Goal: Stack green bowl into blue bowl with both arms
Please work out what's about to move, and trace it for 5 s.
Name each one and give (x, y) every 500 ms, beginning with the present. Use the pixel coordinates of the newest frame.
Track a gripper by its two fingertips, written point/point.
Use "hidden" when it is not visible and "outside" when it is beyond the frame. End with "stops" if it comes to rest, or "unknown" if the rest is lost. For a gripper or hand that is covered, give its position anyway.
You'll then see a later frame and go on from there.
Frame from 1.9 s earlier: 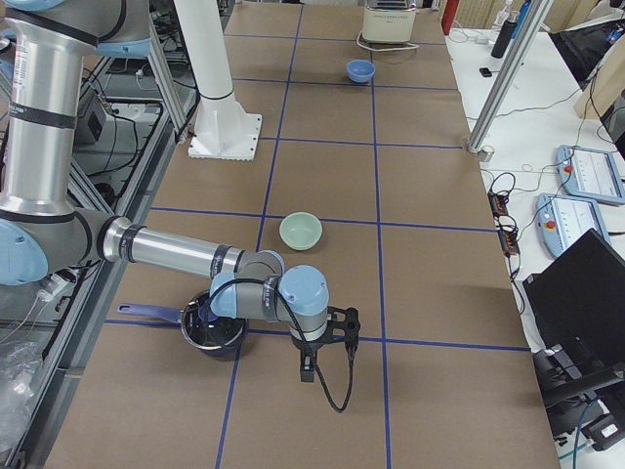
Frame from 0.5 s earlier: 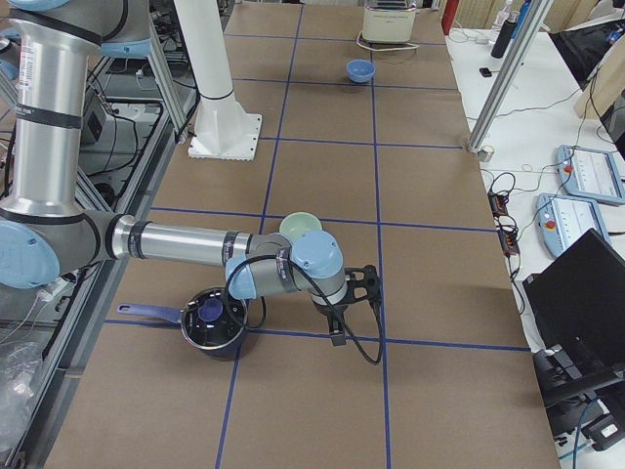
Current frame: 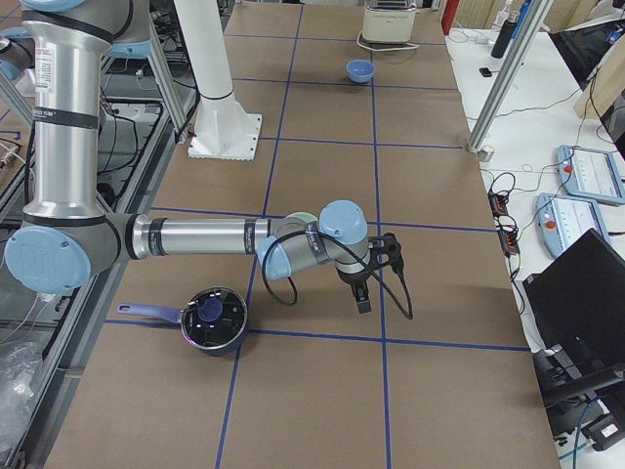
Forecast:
blue bowl: (360, 71) (360, 71) (360, 71) (360, 71) (361, 72) (362, 73) (363, 72) (359, 78) (344, 121) (342, 132) (341, 135)
robot's left gripper: outside (366, 14)/(358, 20) (364, 38)/(360, 46) (366, 54)/(363, 62) (367, 61)/(365, 65) (366, 64)/(366, 65) (366, 59)/(365, 59) (355, 84)/(355, 84) (344, 115)/(344, 115) (343, 122)/(343, 123) (343, 123)/(343, 124)
robot's right gripper: (356, 273)/(364, 305) (361, 255)/(369, 285) (362, 252)/(370, 281) (362, 254)/(370, 283) (362, 257)/(370, 286) (362, 258)/(370, 287) stops

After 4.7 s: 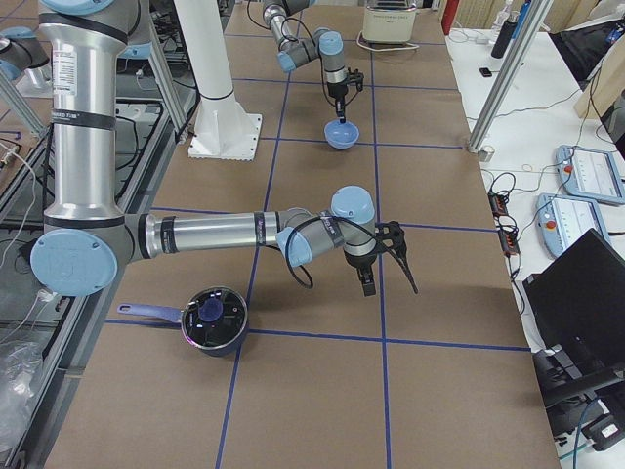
green bowl: hidden hidden hidden (301, 231) (301, 231) (301, 231) (301, 231) (301, 231) (301, 230) (305, 224) (309, 219)
robot's left gripper: (343, 123)/(343, 123) (343, 123)/(343, 124) (350, 105)/(348, 116) (364, 59)/(359, 69) (378, 7)/(371, 17) outside outside stops
robot's right gripper: (361, 262)/(369, 291) (361, 262)/(369, 291) (364, 254)/(371, 283) (364, 224)/(367, 252) (348, 210)/(347, 236) (323, 213)/(323, 238) (317, 220)/(318, 242) (311, 232)/(313, 250) (305, 242)/(306, 249) (303, 244)/(303, 245) (310, 233)/(310, 234)

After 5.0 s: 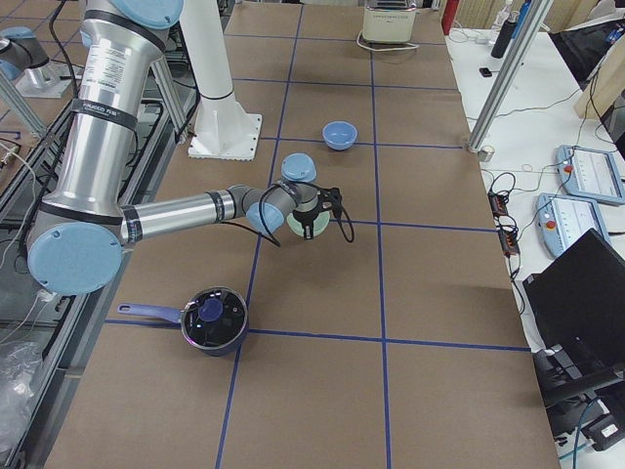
green bowl: (309, 219) (323, 180) (338, 140) (343, 125) (341, 129) stops
robot's right gripper: (310, 233)/(310, 234) (337, 193)/(337, 195) (345, 144)/(345, 145) (339, 133)/(338, 134) (336, 138)/(335, 139) (335, 141)/(334, 142) (334, 140)/(334, 141) (335, 141)/(335, 142) (335, 141)/(335, 142) (342, 135)/(340, 143) (373, 138)/(371, 157)

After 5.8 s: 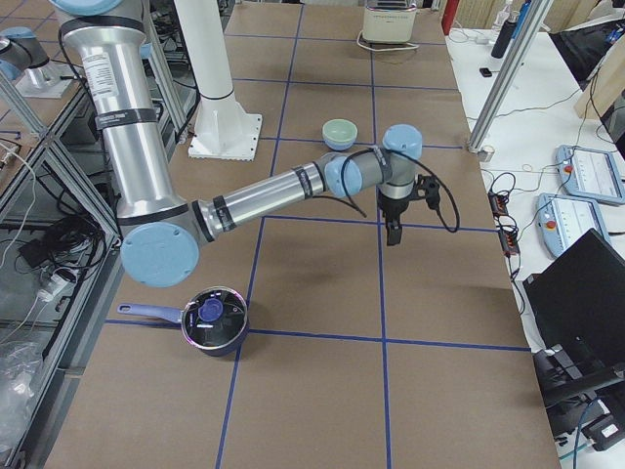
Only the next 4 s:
robot's right gripper: (379, 237)/(384, 264) (335, 304)/(335, 338) (321, 316)/(317, 352) stops

